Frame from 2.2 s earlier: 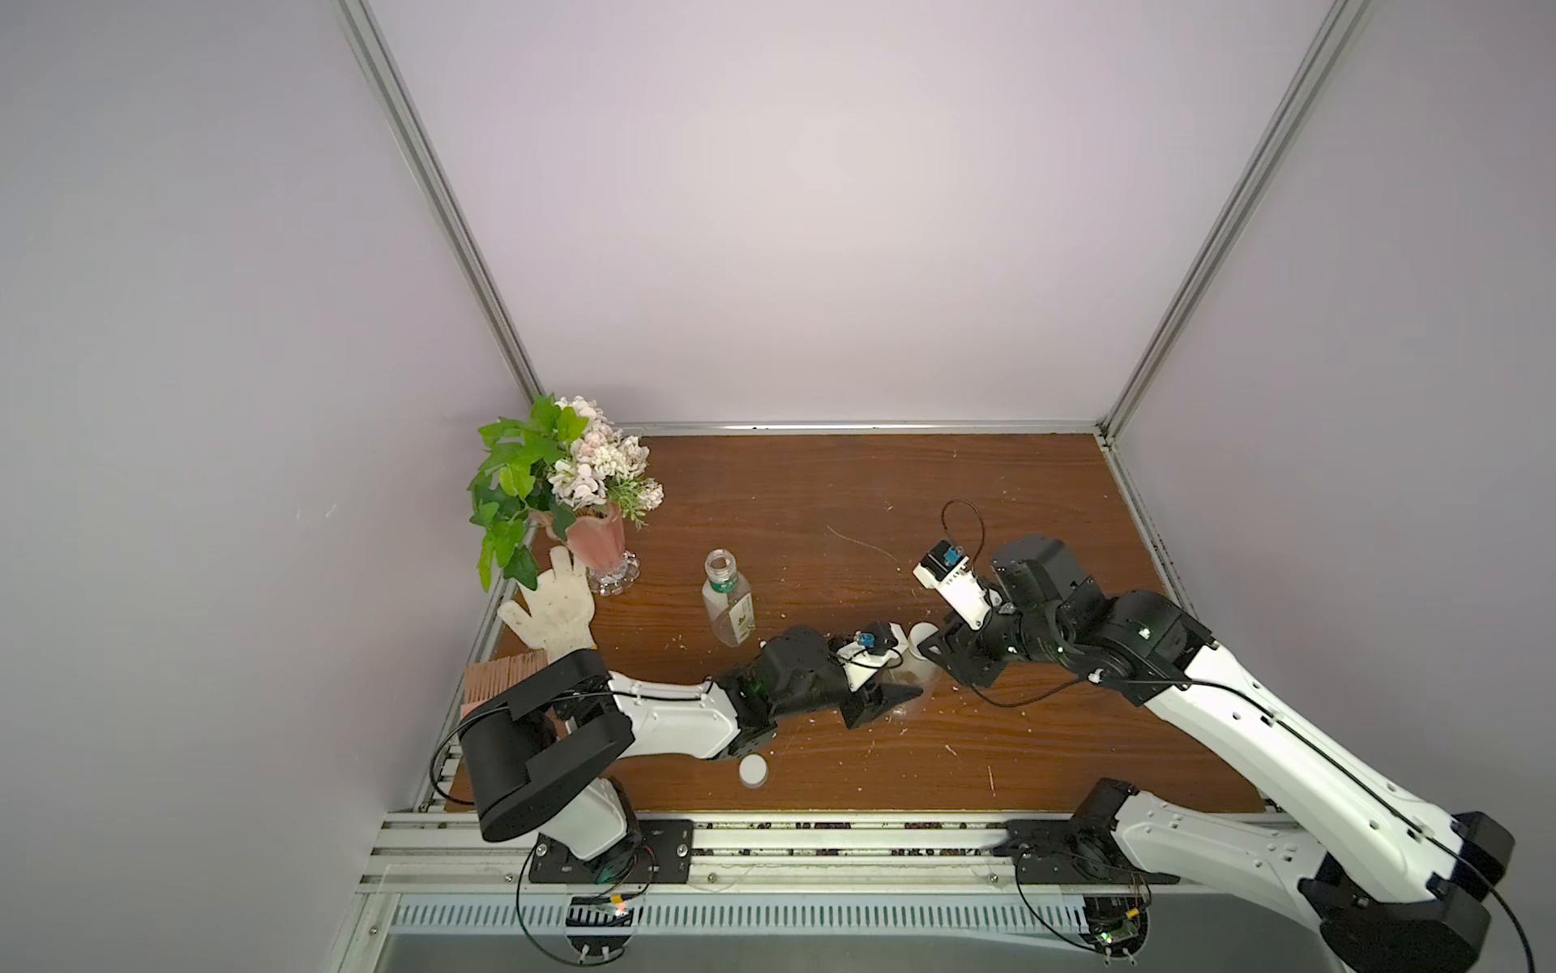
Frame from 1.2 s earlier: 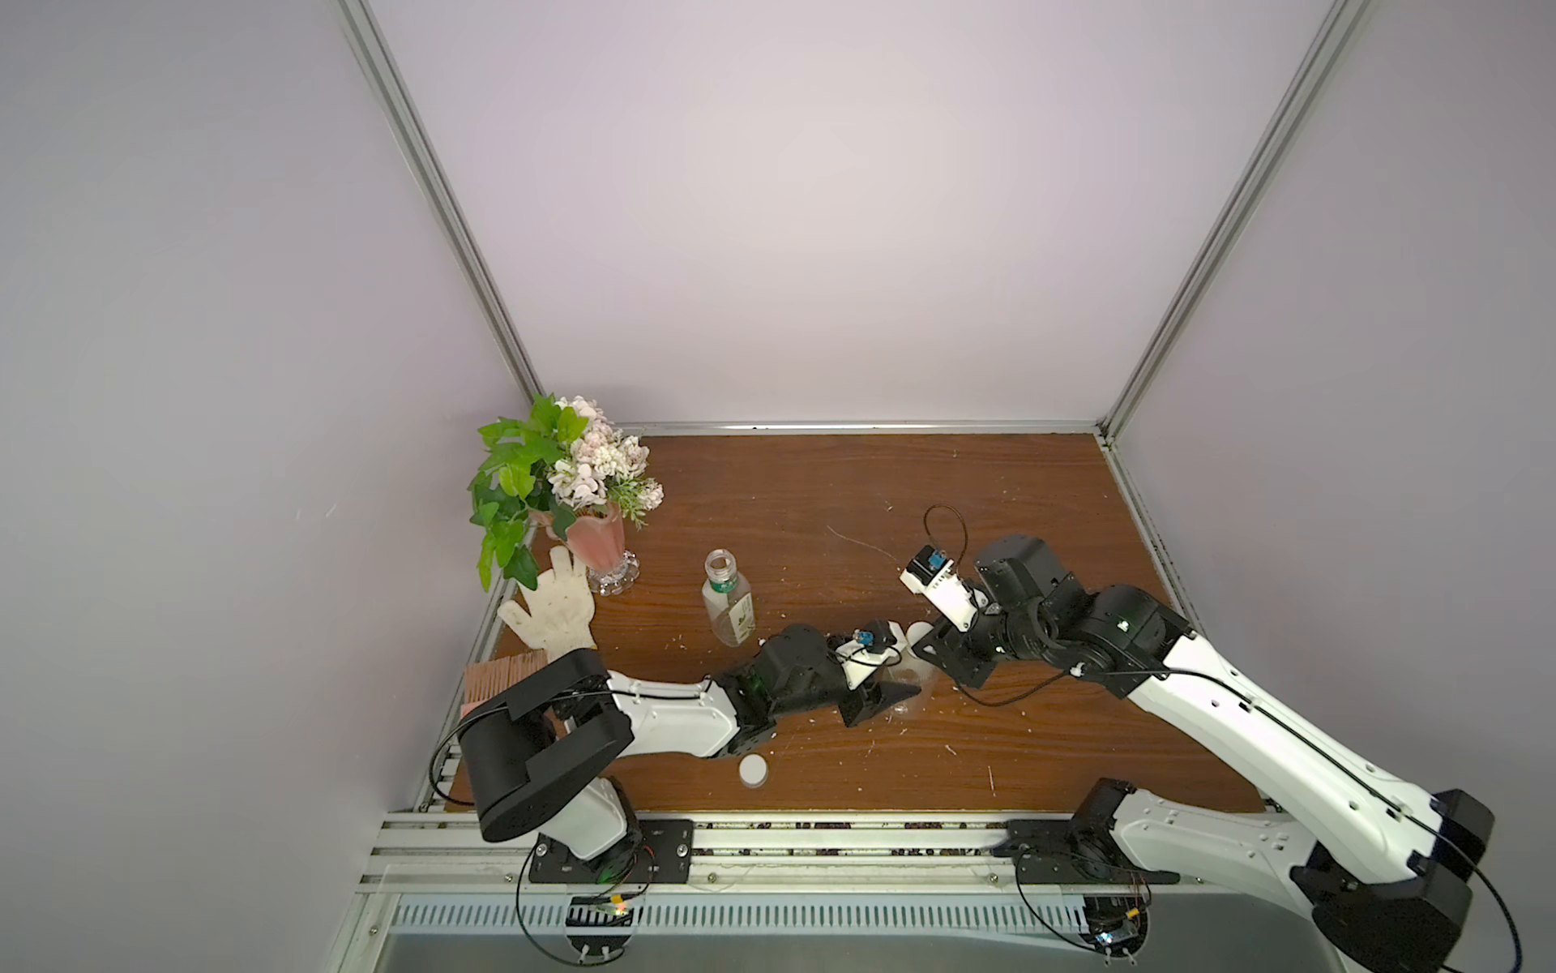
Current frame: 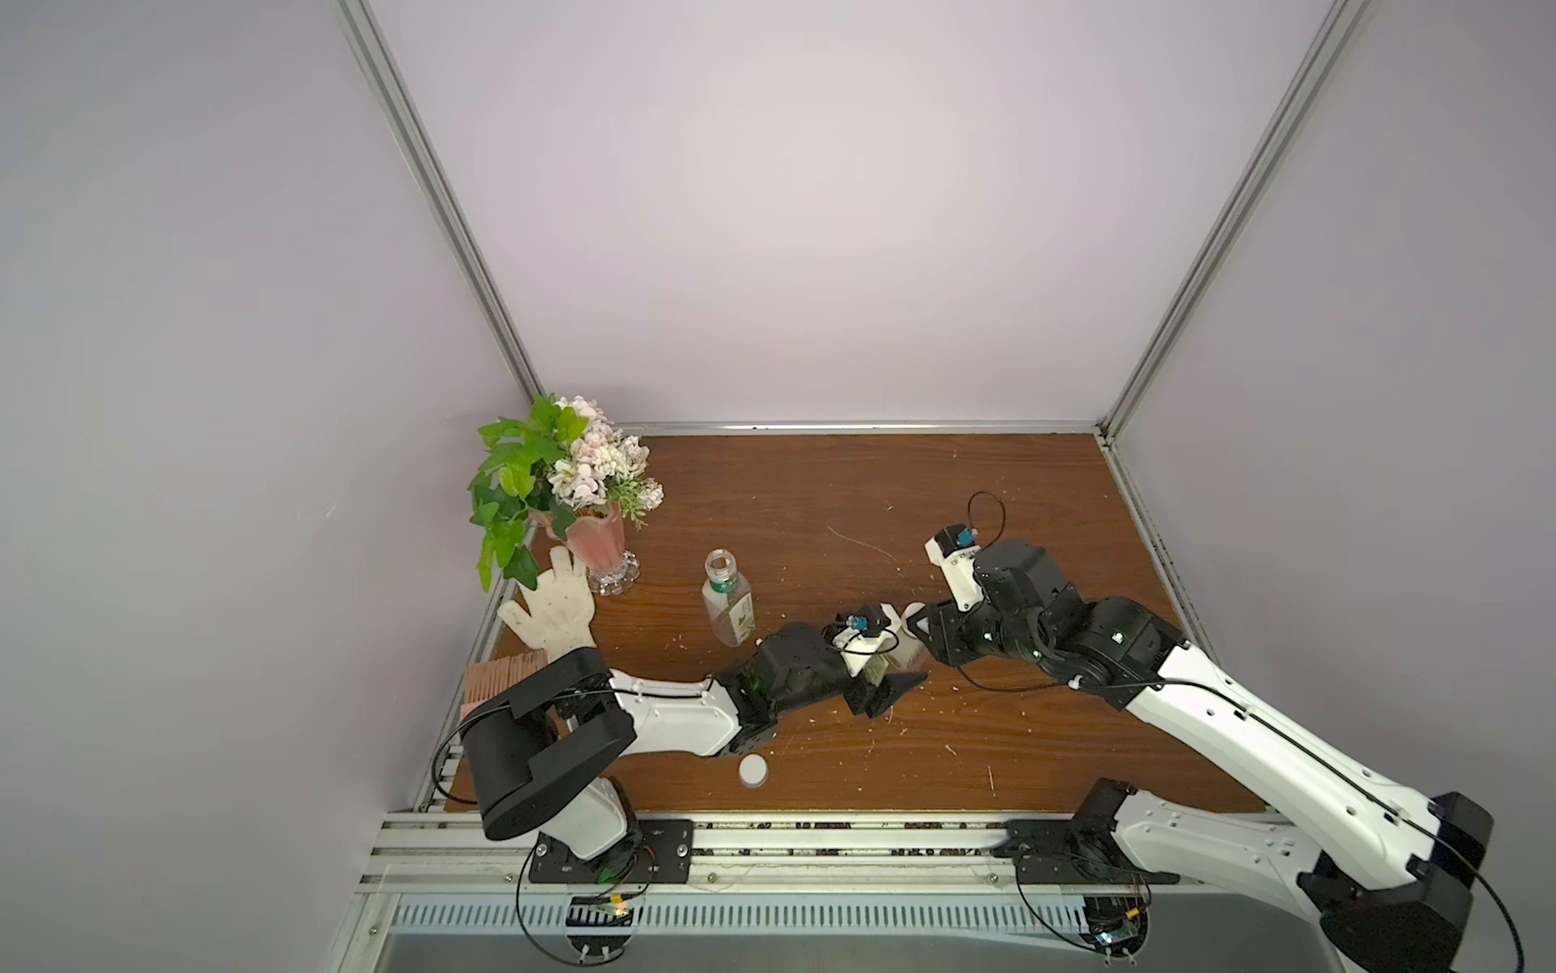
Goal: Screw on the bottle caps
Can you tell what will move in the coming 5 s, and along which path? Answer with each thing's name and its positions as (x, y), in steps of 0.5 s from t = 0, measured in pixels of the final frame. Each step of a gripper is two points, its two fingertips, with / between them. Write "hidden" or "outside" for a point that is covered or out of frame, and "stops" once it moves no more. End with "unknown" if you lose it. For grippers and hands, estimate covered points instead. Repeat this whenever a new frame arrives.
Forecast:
clear plastic bottle: (900, 652) (901, 657) (902, 662) (905, 686) (900, 691) (899, 689) (887, 654) (891, 650) (887, 666) (888, 685) (890, 693)
white bottle cap: (917, 615) (917, 620) (917, 625) (919, 647) (914, 652) (914, 650) (909, 618) (920, 612) (912, 628) (911, 648) (914, 656)
robot's left gripper: (894, 628)/(921, 672) (897, 632)/(916, 662) (903, 645)/(918, 675) (907, 665)/(917, 696) (902, 669)/(912, 700) (900, 666)/(911, 697) (883, 630)/(900, 657) (891, 629)/(908, 655) (889, 639)/(905, 665) (890, 668)/(900, 697) (891, 671)/(901, 701)
robot's right gripper: (911, 622)/(932, 615) (913, 618)/(928, 613) (921, 633)/(946, 614) (912, 654)/(934, 625) (906, 670)/(926, 640) (906, 663)/(921, 643) (904, 622)/(926, 614) (915, 613)/(938, 613) (914, 607)/(958, 594) (913, 672)/(936, 627) (906, 673)/(922, 638)

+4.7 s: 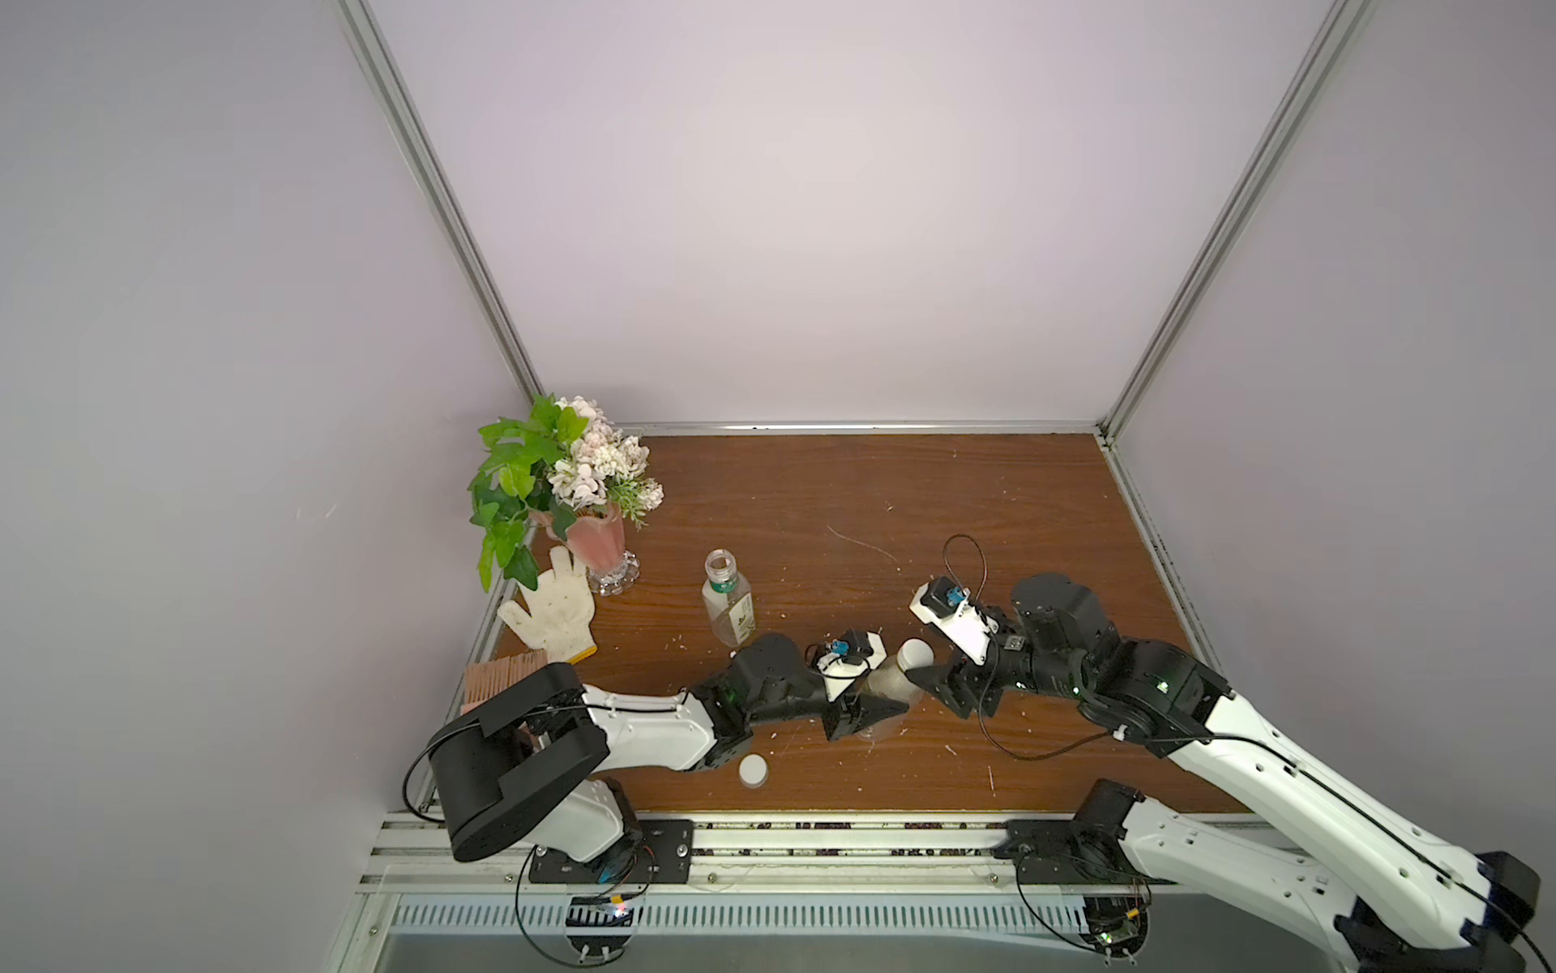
clear plastic bottle: (890, 693) (890, 693) (890, 691) (890, 693) (890, 691) (883, 679) (892, 645) (892, 649) (894, 642) (887, 648) (888, 670)
white bottle cap: (914, 654) (914, 657) (914, 652) (914, 654) (914, 654) (912, 640) (924, 606) (919, 610) (924, 601) (913, 607) (909, 627)
robot's left gripper: (891, 671)/(901, 701) (891, 671)/(901, 701) (889, 666)/(900, 695) (891, 670)/(901, 699) (891, 670)/(901, 699) (883, 652)/(896, 680) (888, 621)/(909, 648) (894, 629)/(917, 665) (894, 618)/(915, 645) (879, 632)/(898, 657) (887, 648)/(899, 678)
robot's right gripper: (908, 673)/(930, 629) (908, 668)/(918, 645) (903, 670)/(919, 639) (910, 657)/(928, 631) (906, 665)/(921, 639) (907, 642)/(922, 627) (915, 601)/(936, 602) (910, 613)/(931, 605) (920, 598)/(943, 598) (920, 590)/(955, 576) (908, 649)/(929, 610)

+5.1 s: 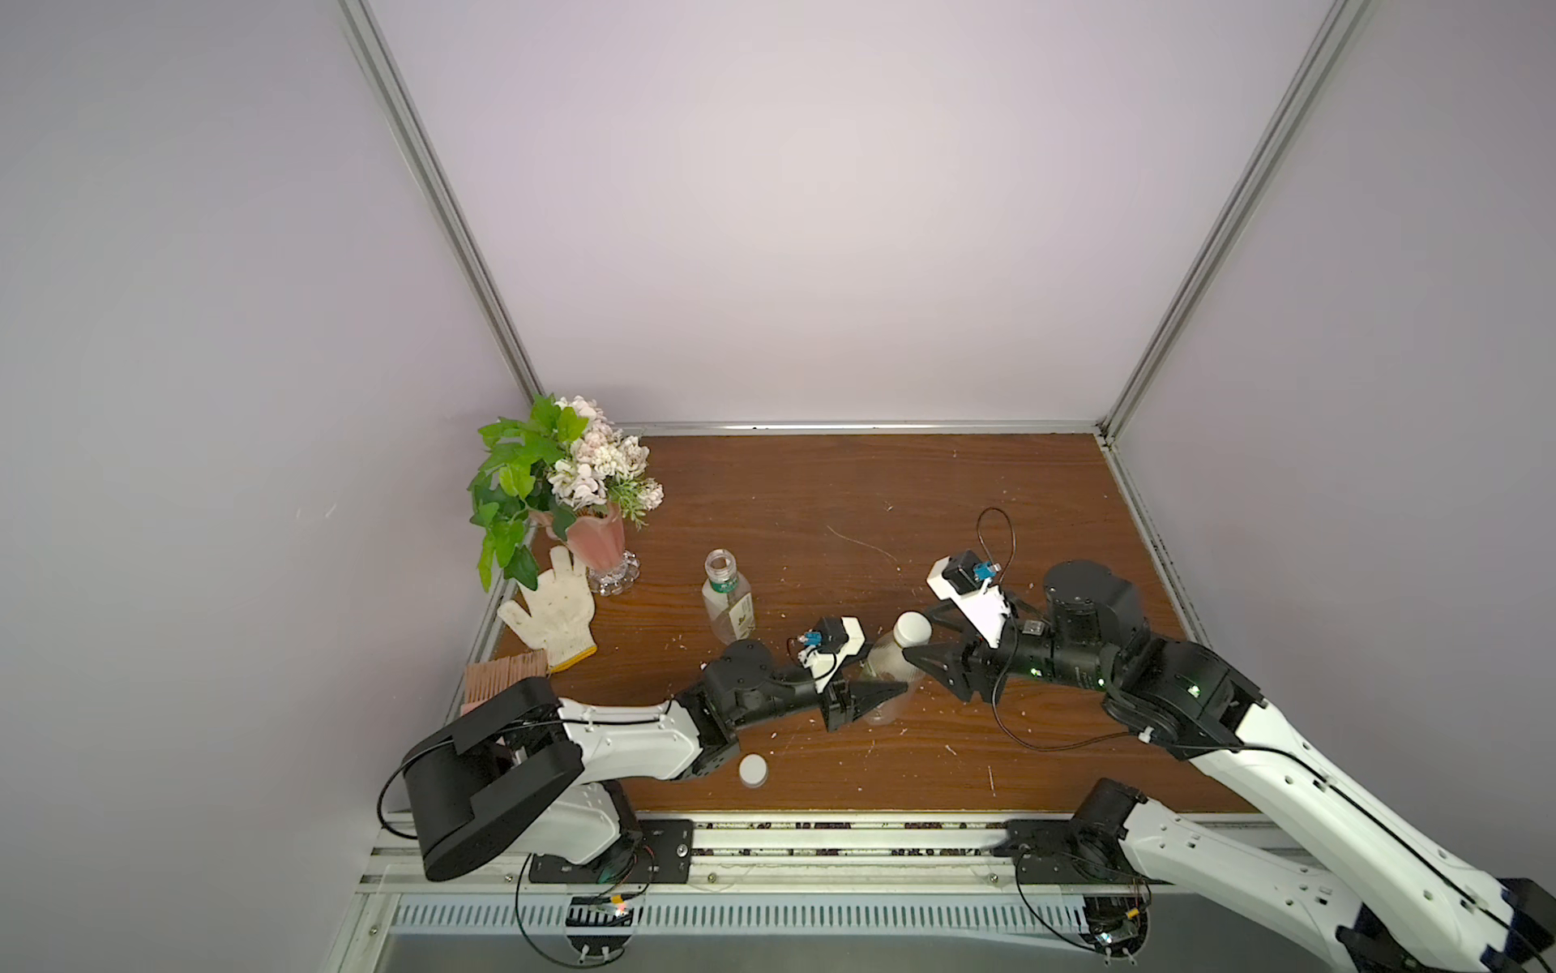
robot's left gripper: (888, 650)/(900, 681) (890, 654)/(901, 685) (881, 635)/(896, 662) (888, 622)/(906, 646) (889, 641)/(903, 670) (893, 650)/(905, 680) (891, 643)/(904, 671) (895, 650)/(906, 679) (898, 657)/(908, 686) (893, 638)/(908, 663) (900, 643)/(913, 672)
robot's right gripper: (905, 651)/(924, 614) (903, 647)/(916, 620) (898, 617)/(915, 602) (906, 601)/(927, 593) (916, 630)/(941, 599) (908, 644)/(922, 619) (904, 629)/(918, 611) (903, 638)/(922, 612) (904, 637)/(916, 618) (905, 609)/(924, 599) (903, 622)/(931, 598)

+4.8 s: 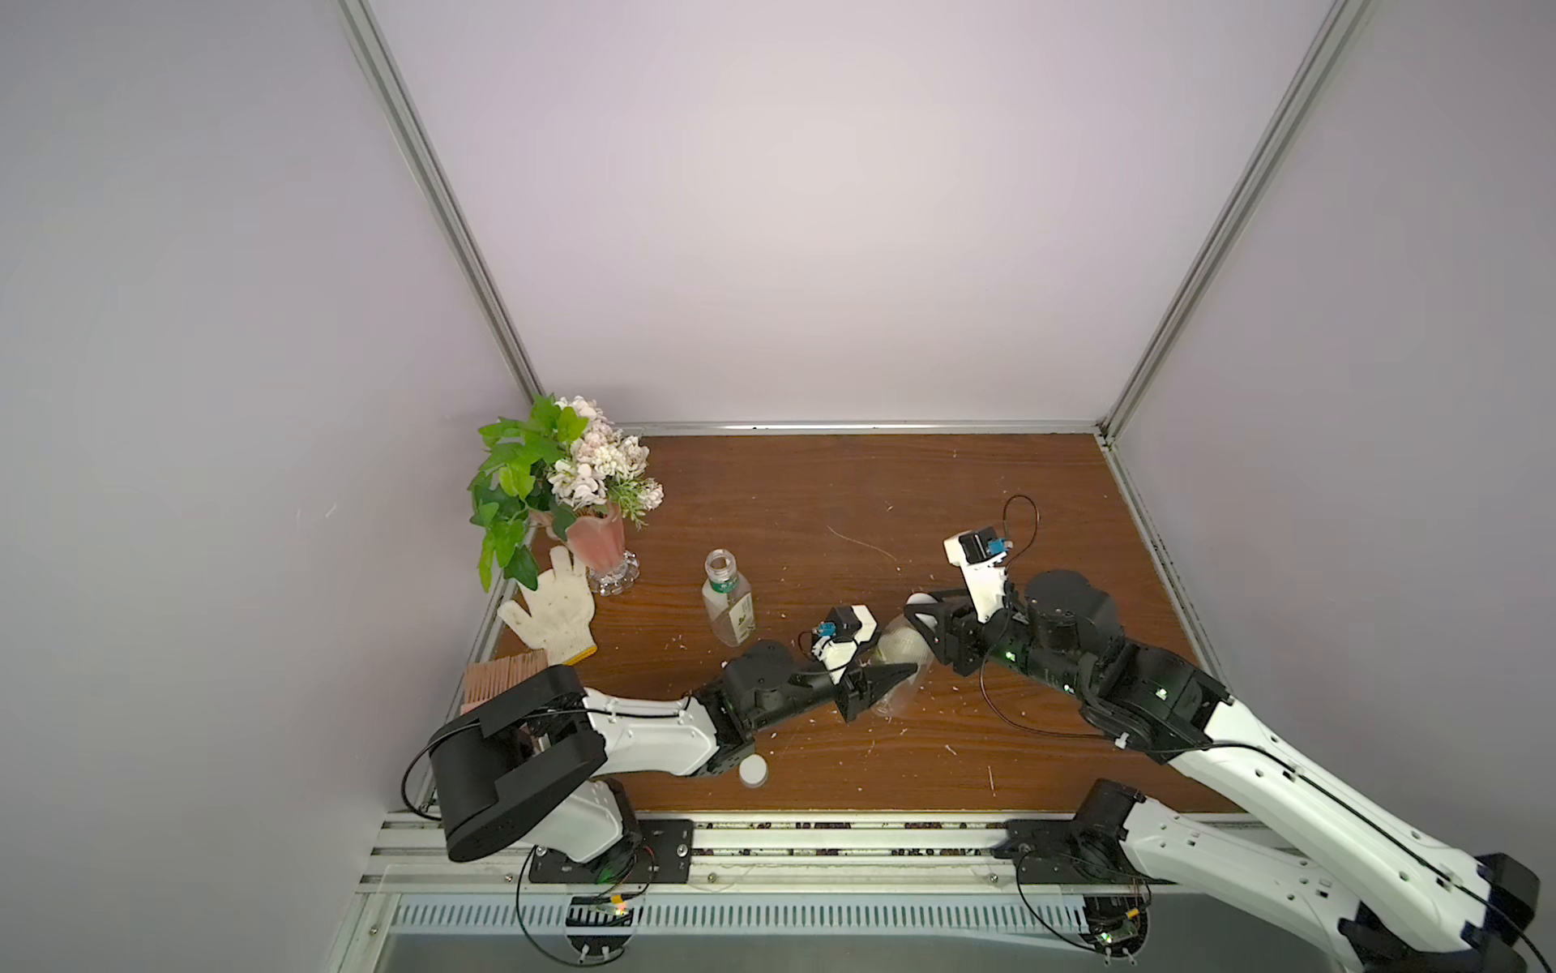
clear plastic bottle: (900, 659) (906, 675) (912, 678) (913, 676) (905, 679) (898, 673) (915, 654) (904, 585) (886, 550) (868, 523) (866, 526)
robot's left gripper: (892, 634)/(908, 660) (906, 654)/(917, 685) (903, 650)/(915, 679) (899, 622)/(918, 650) (894, 629)/(919, 683) (905, 641)/(920, 673) (870, 614)/(905, 668) (819, 602)/(866, 652) (799, 597)/(850, 641) stops
robot's right gripper: (906, 609)/(928, 596) (906, 628)/(926, 606) (906, 619)/(922, 605) (904, 618)/(926, 612) (901, 626)/(919, 611) (892, 616)/(911, 601) (907, 608)/(928, 594) (896, 524)/(919, 515) (861, 474)/(883, 467) stops

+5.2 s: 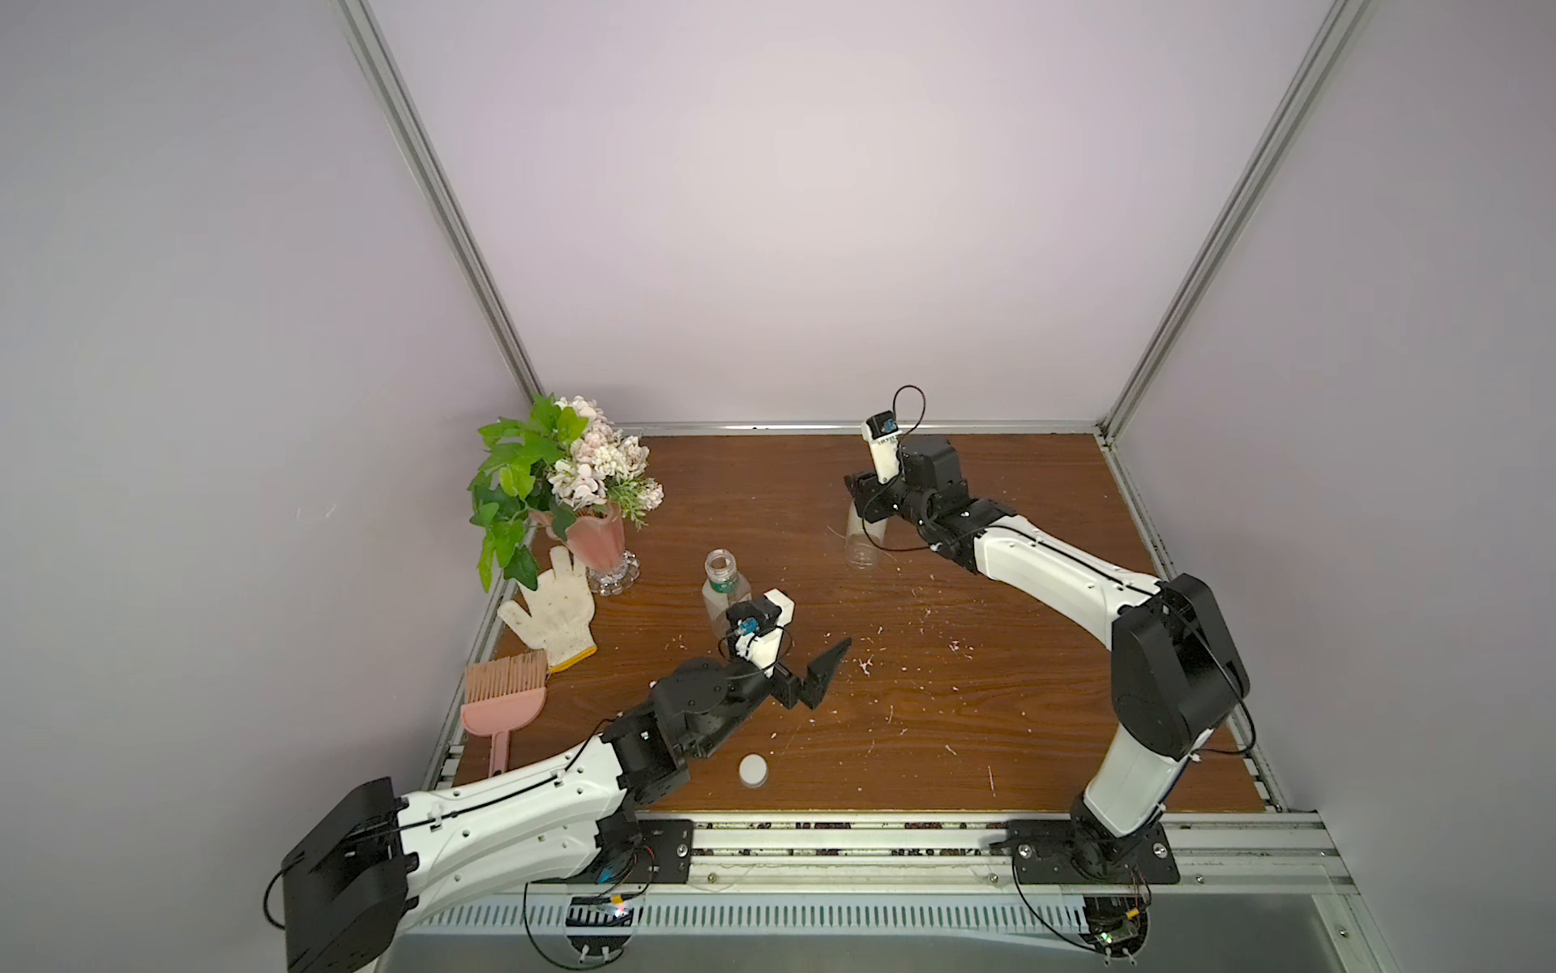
robot's left gripper: (789, 596)/(843, 636) (789, 596)/(842, 636) (754, 562)/(818, 584) (682, 574)/(752, 582) (681, 587)/(748, 597) (673, 568)/(738, 573) (674, 562)/(736, 564) (684, 561)/(731, 562) (695, 557)/(734, 560) (705, 555)/(735, 558) (709, 553)/(736, 556)
robot's right gripper: (847, 477)/(876, 466) (844, 484)/(883, 468) (863, 457)/(918, 434) (921, 522)/(978, 491) (925, 566)/(978, 533) (929, 572)/(980, 538) (929, 577)/(979, 543) (931, 580)/(981, 546) (922, 606)/(968, 571) (883, 669)/(921, 624) (878, 675)/(917, 631)

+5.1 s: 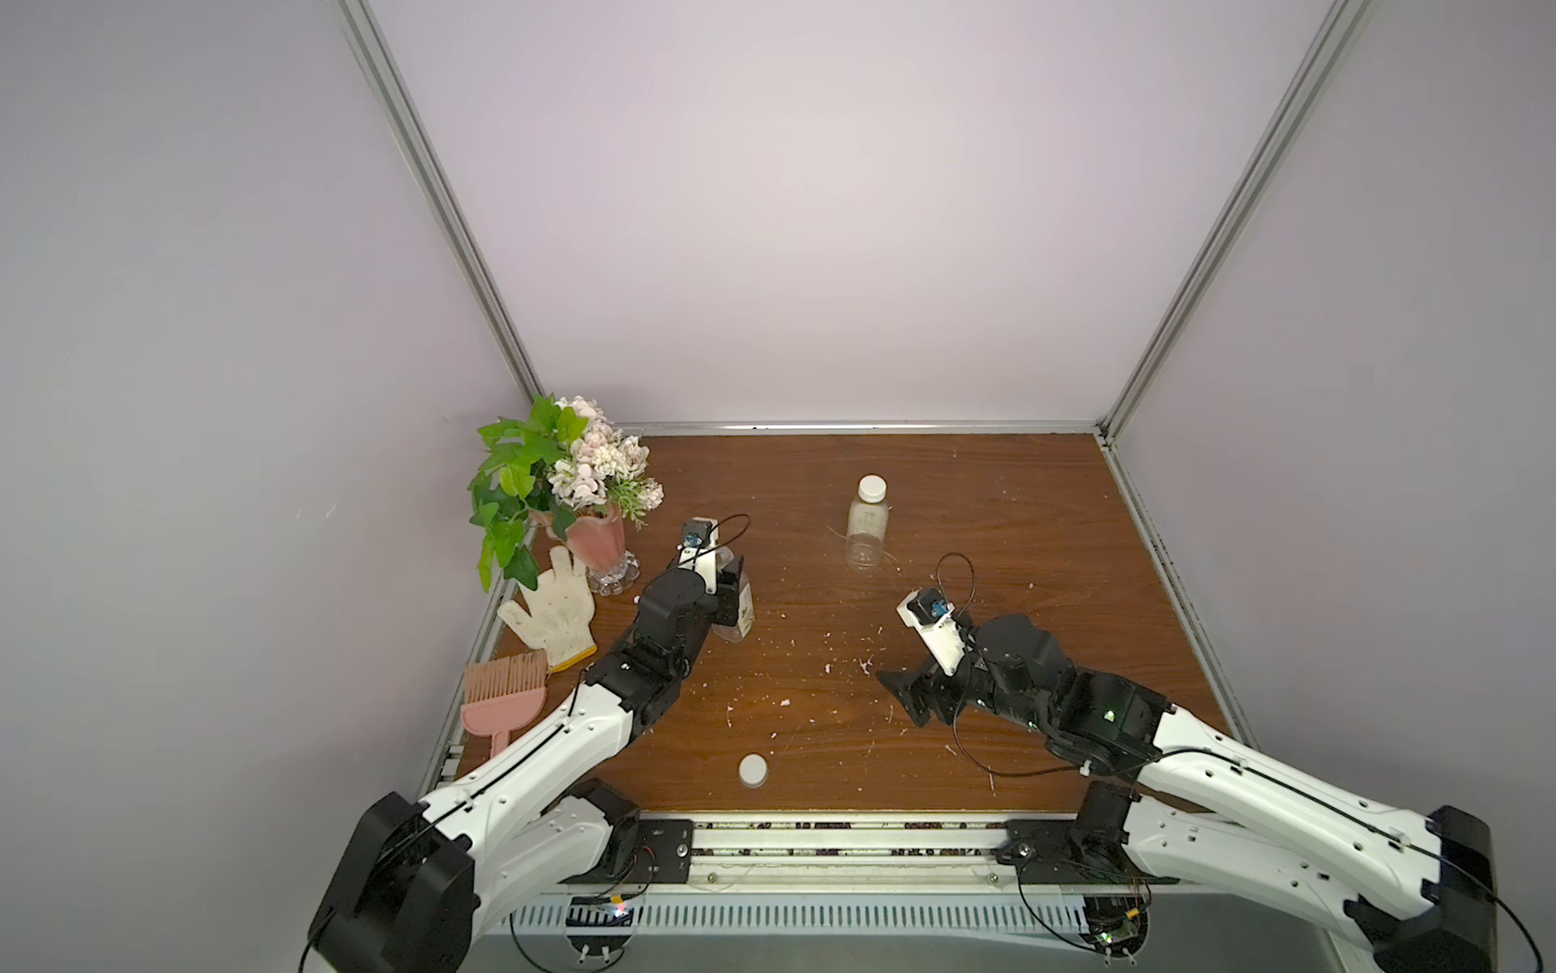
clear bottle with green label: (729, 596) (729, 596) (729, 596) (724, 586) (729, 576) (724, 566) (720, 572) (720, 572) (721, 573) (753, 583) (778, 589)
robot's left gripper: (708, 553)/(738, 557) (685, 550)/(742, 553) (696, 560)/(738, 563) (712, 544)/(733, 546) (713, 537)/(733, 538) (701, 523)/(722, 522) (699, 525)/(720, 524) (700, 525)/(720, 525) (702, 526)/(722, 526) (737, 531)/(757, 534) (804, 548)/(822, 555)
robot's right gripper: (879, 674)/(918, 630) (880, 671)/(920, 627) (881, 669)/(922, 625) (881, 670)/(920, 628) (860, 703)/(892, 655) (806, 794)/(817, 729) (755, 793)/(760, 732) (745, 787)/(747, 745) (756, 781)/(758, 750) (819, 735)/(830, 709) (888, 680)/(910, 664)

